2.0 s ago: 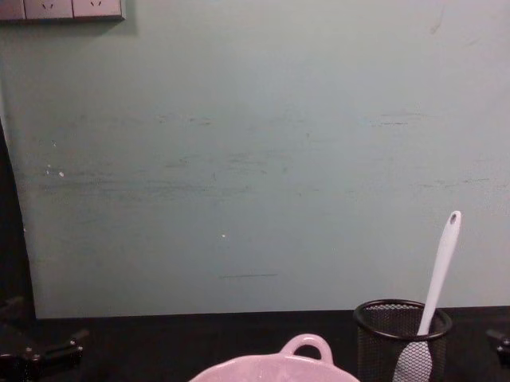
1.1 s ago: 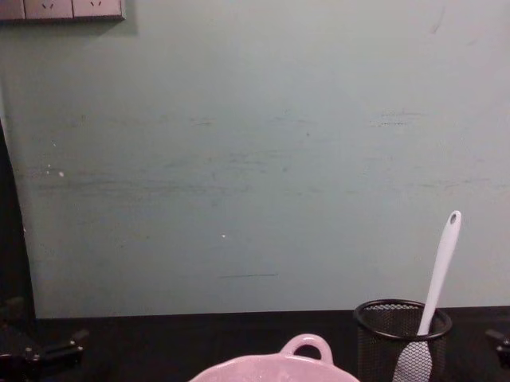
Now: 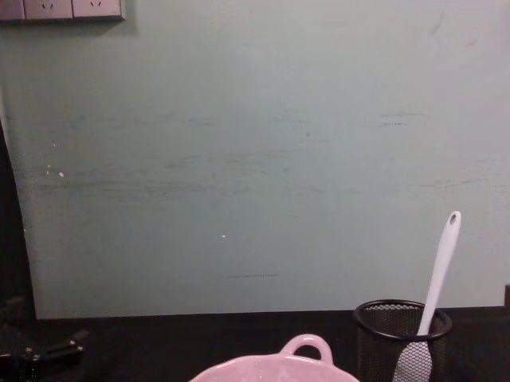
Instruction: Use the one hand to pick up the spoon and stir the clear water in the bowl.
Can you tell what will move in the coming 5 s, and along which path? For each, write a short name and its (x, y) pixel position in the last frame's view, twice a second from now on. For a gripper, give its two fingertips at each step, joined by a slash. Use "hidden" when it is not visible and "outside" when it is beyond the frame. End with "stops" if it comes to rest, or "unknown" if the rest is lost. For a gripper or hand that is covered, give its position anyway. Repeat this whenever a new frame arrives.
white spatula spoon: (428, 317) (428, 317) (428, 317) (428, 317) (428, 317) (428, 317) (428, 317) (424, 316) (421, 289) (417, 255) (414, 222)
robot's right gripper: outside (474, 255)/outside (446, 237)/(491, 262) (426, 235)/(473, 257) (414, 234)/(461, 253) (409, 233)/(455, 253) (414, 236)/(448, 250) (427, 240)/(440, 246) (432, 241)/(438, 244) (433, 198)/(440, 200) (416, 149)/(422, 150)

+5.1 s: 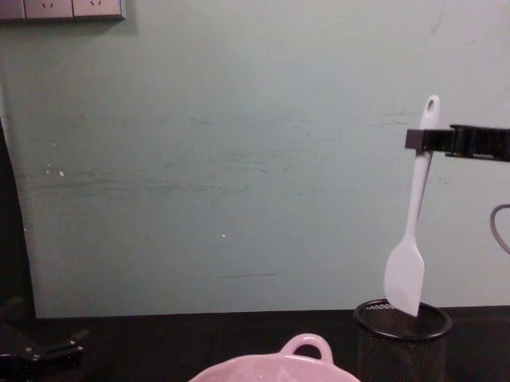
white spatula spoon: (414, 215) (382, 190) (345, 184) (296, 252) (276, 314) (270, 342) (260, 367) (223, 356) (223, 337) (251, 329) (270, 337)
robot's right gripper: (412, 139)/(419, 139) (398, 90)/(404, 90) (339, 88)/(345, 89) (283, 162)/(289, 162) (262, 222)/(268, 219) (256, 248)/(261, 244) (245, 272)/(250, 268) (202, 267)/(208, 263) (202, 253)/(209, 250) (238, 242)/(245, 238) (267, 246)/(273, 242)

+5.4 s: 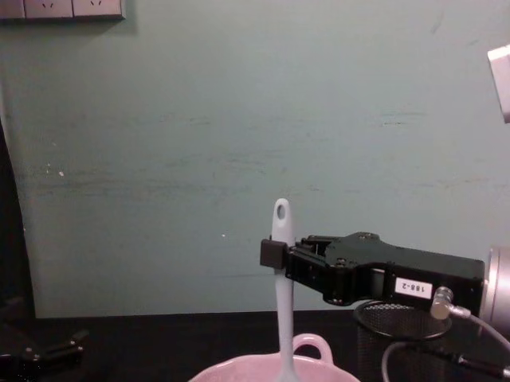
white spatula spoon: (286, 344) (243, 342) (229, 330) (258, 302) (276, 322) (294, 341) (256, 354) (249, 341) (272, 325) (291, 335) (274, 349)
robot's right gripper: (267, 250)/(272, 246) (217, 269)/(223, 265) (210, 227)/(217, 226) (250, 218)/(256, 216) (278, 231)/(284, 228) (280, 251)/(286, 248) (233, 269)/(240, 265) (229, 250)/(236, 247) (259, 242)/(266, 239) (276, 249)/(283, 245) (272, 260)/(278, 256)

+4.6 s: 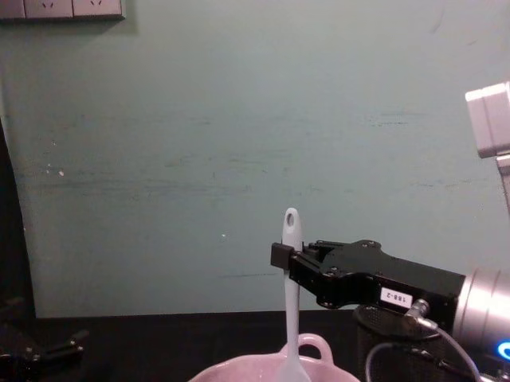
white spatula spoon: (292, 337) (271, 351) (249, 364) (242, 342) (267, 325) (297, 330) (290, 360) (251, 373) (235, 354) (249, 333) (280, 326)
robot's right gripper: (277, 251)/(283, 248) (268, 261)/(275, 257) (234, 270)/(241, 266) (218, 257)/(225, 253) (250, 235)/(257, 232) (291, 246)/(297, 243) (278, 269)/(284, 265) (230, 281)/(237, 277) (212, 266)/(219, 262) (234, 249)/(241, 246) (269, 242)/(276, 239)

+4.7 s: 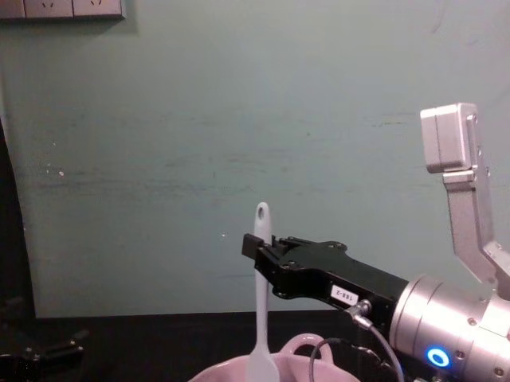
white spatula spoon: (261, 325) (296, 328) (284, 346) (253, 357) (257, 339) (280, 327) (292, 303) (311, 270) (341, 241) (371, 211) (390, 211)
robot's right gripper: (249, 242)/(256, 239) (286, 247)/(293, 245) (277, 256)/(284, 253) (236, 265)/(243, 261) (239, 252)/(246, 249) (271, 244)/(278, 242) (283, 216)/(289, 214) (295, 171)/(302, 170) (318, 138)/(324, 139) (368, 116)/(374, 118) (407, 123)/(413, 125)

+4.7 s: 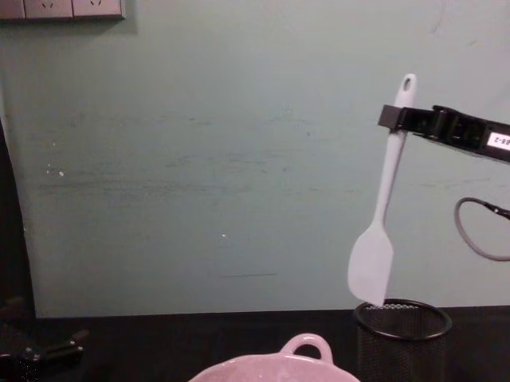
white spatula spoon: (383, 199) (394, 219) (405, 239) (410, 270) (414, 304) (415, 312) (416, 318) stops
robot's right gripper: (391, 116)/(396, 118) (407, 137)/(413, 139) (409, 169)/(415, 171) (425, 202)/(431, 205) (423, 227)/(429, 229) (423, 236)/(429, 239) (424, 241)/(429, 244) (416, 238)/(432, 244) (406, 233)/(441, 248) (414, 242)/(458, 256) (471, 258)/outside

